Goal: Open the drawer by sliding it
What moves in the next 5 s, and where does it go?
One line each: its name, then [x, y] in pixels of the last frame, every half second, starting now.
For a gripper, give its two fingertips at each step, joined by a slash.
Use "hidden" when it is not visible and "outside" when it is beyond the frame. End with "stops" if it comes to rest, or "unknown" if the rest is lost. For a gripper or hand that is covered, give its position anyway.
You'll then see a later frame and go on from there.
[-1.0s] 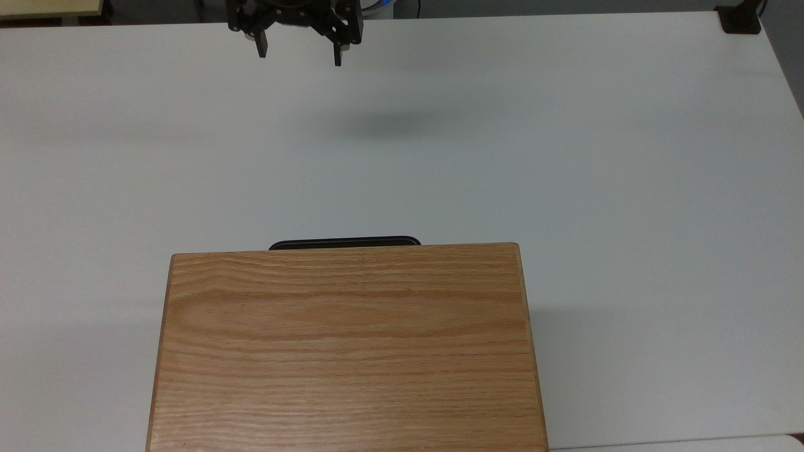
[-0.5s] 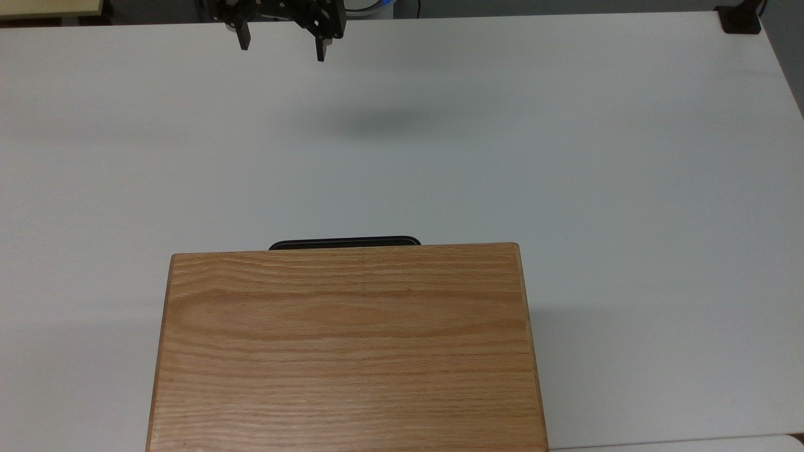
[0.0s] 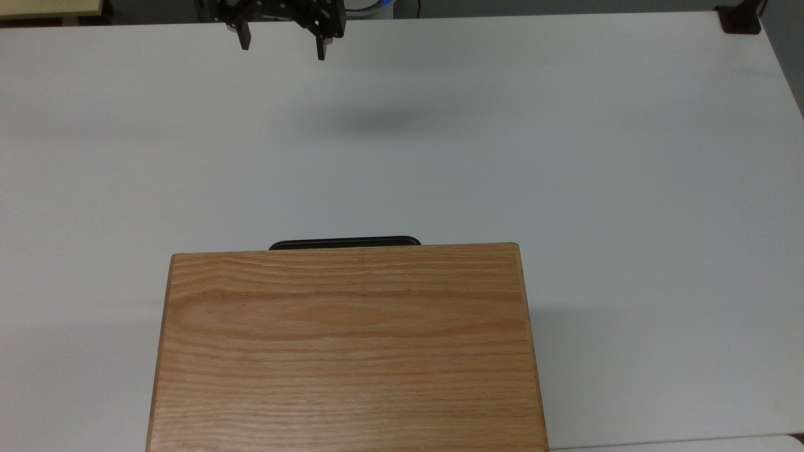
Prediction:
wooden drawer with black handle: [349, 344] [349, 344] [349, 344] [349, 344] [349, 344] [349, 344] [349, 344] [349, 344] [349, 344] [349, 344] [349, 310]
gripper: [253, 46]/[321, 55] [255, 47]/[323, 55] [271, 68]/[337, 76] [283, 111]/[326, 138] [307, 167]/[312, 196] [343, 214]/[347, 238] [345, 236]/[347, 248] [345, 239]/[346, 244] [346, 243]/[349, 252] [347, 251]/[349, 258] [348, 213]/[350, 219]

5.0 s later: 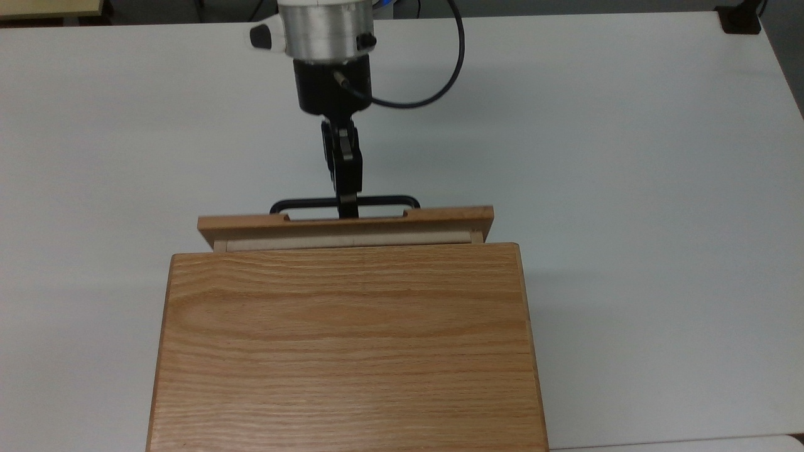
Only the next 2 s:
wooden drawer with black handle: [349, 310] [349, 245] [349, 183] stops
gripper: [348, 213]/[350, 219] [349, 153]/[351, 158] [351, 98]/[353, 103] [357, 79]/[370, 94] [336, 25]/[384, 45]

